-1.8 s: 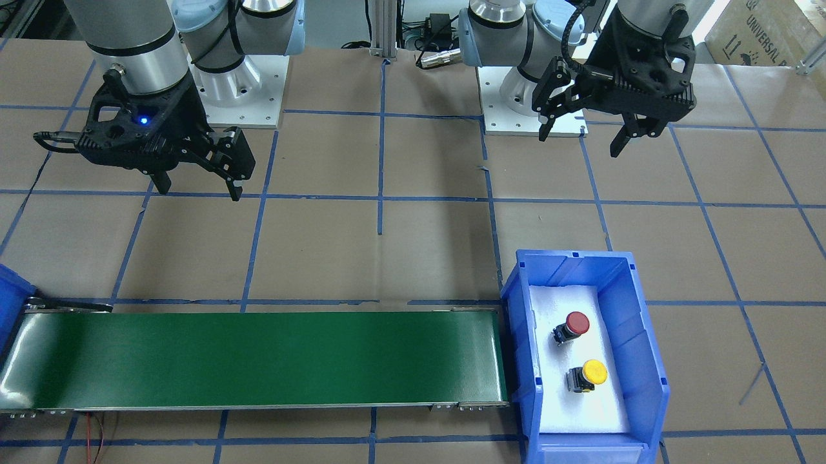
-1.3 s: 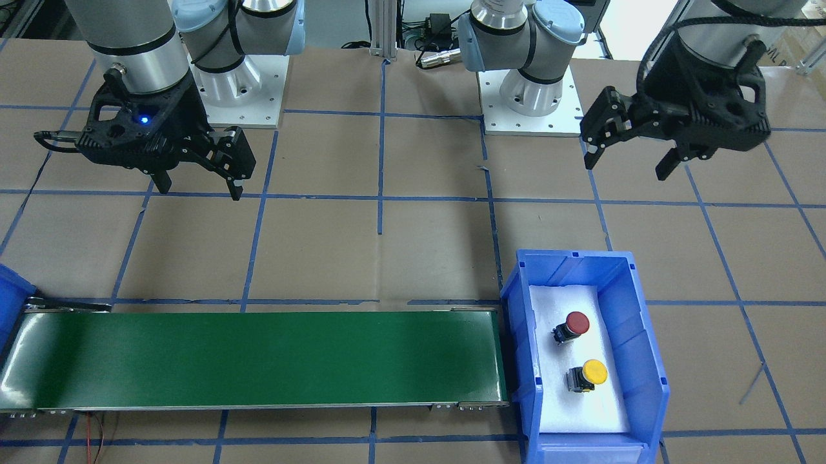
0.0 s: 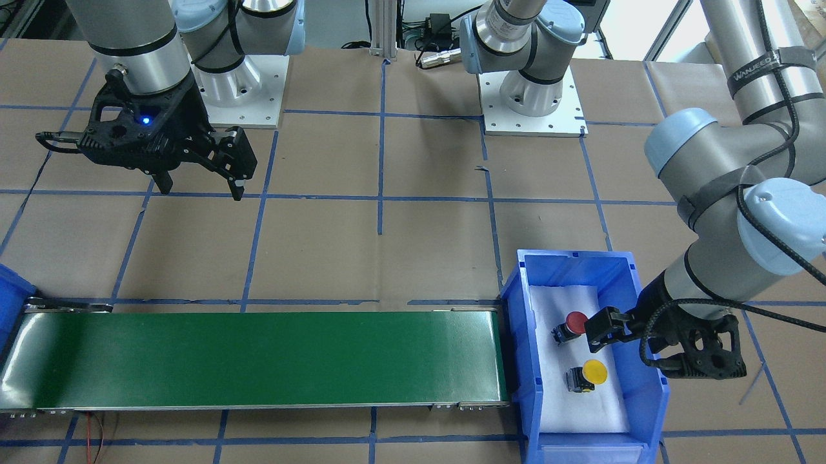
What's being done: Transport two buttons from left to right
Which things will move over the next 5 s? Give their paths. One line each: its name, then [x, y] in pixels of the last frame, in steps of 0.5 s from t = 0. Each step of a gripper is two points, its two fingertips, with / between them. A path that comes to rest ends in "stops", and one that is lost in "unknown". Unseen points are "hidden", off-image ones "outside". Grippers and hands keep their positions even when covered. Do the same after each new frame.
yellow push button: [587, 376] [587, 376] [587, 376] [587, 376] [587, 374] [582, 353] [576, 332] [529, 319] [479, 322] [456, 339] [433, 355]
robot's left gripper: [649, 349]/[593, 349] [632, 370]/[580, 373] [620, 371]/[570, 376] [617, 373]/[568, 378] [608, 375]/[572, 379] [614, 375]/[591, 377] [620, 336]/[592, 338] [542, 313]/[513, 316] [463, 323]/[436, 326] [442, 339]/[417, 342] [440, 352]/[415, 354]

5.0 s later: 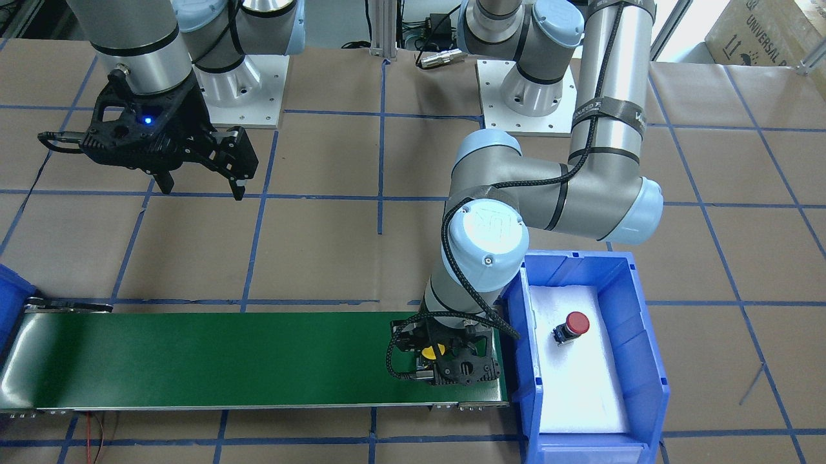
yellow push button: [432, 356] [423, 355] [414, 354] [405, 354] [395, 353] [386, 353] [378, 353] [369, 353] [359, 354] [349, 354] [340, 354]
robot's left gripper: [440, 352]/[415, 354] [457, 349]/[403, 354] [508, 351]/[446, 356] [609, 354]/[549, 364] [623, 350]/[566, 359] [618, 341]/[562, 349] [617, 339]/[562, 347] [618, 336]/[562, 345] [613, 323]/[560, 331] [603, 319]/[554, 326] [598, 324]/[548, 327]

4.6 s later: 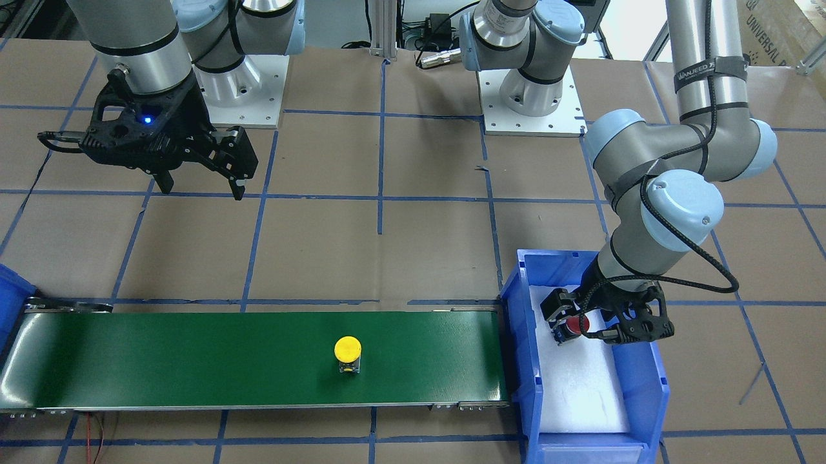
yellow push button: [347, 354] [338, 354] [330, 354] [321, 354] [311, 354] [302, 354] [294, 355] [285, 356] [276, 356] [267, 356] [258, 356]
red push button: [572, 327] [572, 327] [573, 327] [571, 321] [568, 307] [565, 294] [520, 318] [486, 337] [478, 344] [470, 351] [461, 354]
robot's left gripper: [601, 319]/[552, 326] [598, 325]/[548, 327] [596, 326]/[548, 327] [586, 329]/[564, 330] [615, 314]/[591, 316] [579, 291]/[553, 295] [517, 322]/[492, 327] [494, 336]/[469, 340] [485, 347]/[460, 351] [488, 348]/[456, 353] [504, 342]/[448, 350]

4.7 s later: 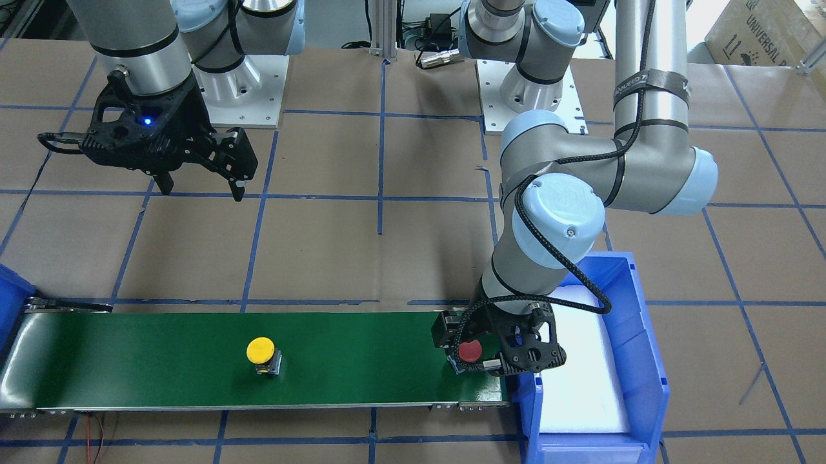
yellow push button: [263, 356] [253, 356] [244, 356] [234, 356] [225, 356] [216, 356] [206, 356] [197, 356] [187, 356] [177, 357] [168, 357]
red push button: [466, 354] [456, 354] [446, 354] [437, 354] [427, 354] [417, 354] [408, 354] [400, 355] [390, 355] [381, 356] [372, 356]
robot's left gripper: [498, 344]/[448, 352] [518, 334]/[458, 340] [579, 271]/[518, 278] [626, 226]/[568, 236] [632, 211]/[574, 221] [638, 197]/[578, 207] [643, 168]/[580, 176] [640, 154]/[577, 161] stops
robot's right gripper: [234, 200]/[168, 193] [234, 200]/[169, 193] [233, 200]/[167, 194] [194, 229]/[128, 219] [106, 299]/[38, 288] [68, 359]/[0, 350] [69, 365]/[3, 360] [74, 367]/[9, 362] [76, 368]/[12, 363] [79, 368]/[16, 361] [88, 359]/[27, 351]

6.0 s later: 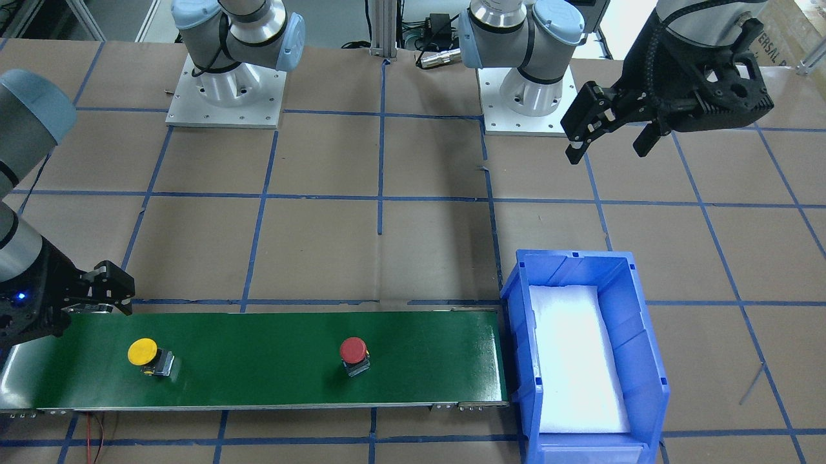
yellow push button: [150, 357] [142, 357] [132, 357] [122, 357] [114, 358] [105, 358] [97, 358] [87, 358] [78, 358] [67, 357] [57, 356]
red push button: [355, 356] [346, 356] [336, 356] [327, 356] [319, 356] [310, 356] [302, 356] [293, 356] [283, 357] [274, 357] [265, 357]
robot's right gripper: [121, 314]/[55, 333] [109, 315]/[49, 356] [85, 316]/[39, 368] [80, 326]/[48, 382] [79, 326]/[47, 383] [76, 326]/[44, 383] [69, 330]/[36, 387] [67, 332]/[33, 389] [69, 333]/[35, 390] [70, 333]/[37, 390] [66, 338]/[39, 384]

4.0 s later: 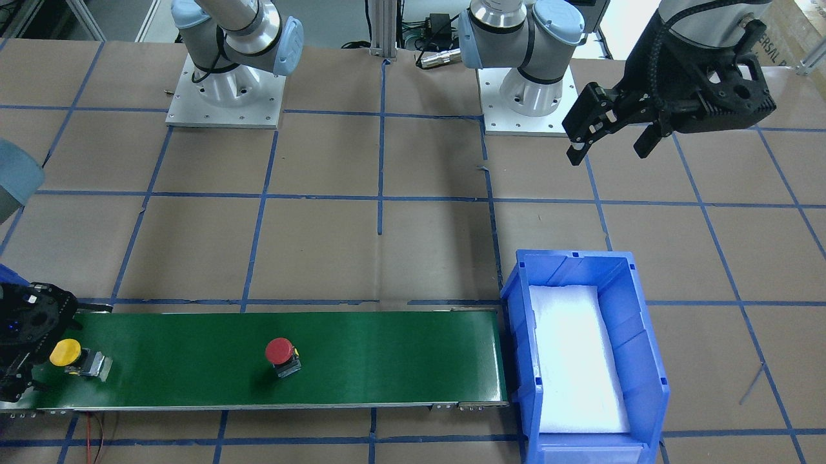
yellow push button: [77, 358] [67, 357] [56, 356] [50, 356] hidden hidden hidden hidden hidden hidden hidden
red push button: [283, 357] [273, 357] [264, 357] [256, 357] [248, 357] [239, 357] [230, 357] [222, 357] [213, 357] [205, 358] [199, 358]
robot's right gripper: [69, 333]/[35, 390] [70, 333]/[37, 390] [65, 339]/[39, 383] [42, 348]/[29, 369] outside outside outside outside outside outside outside

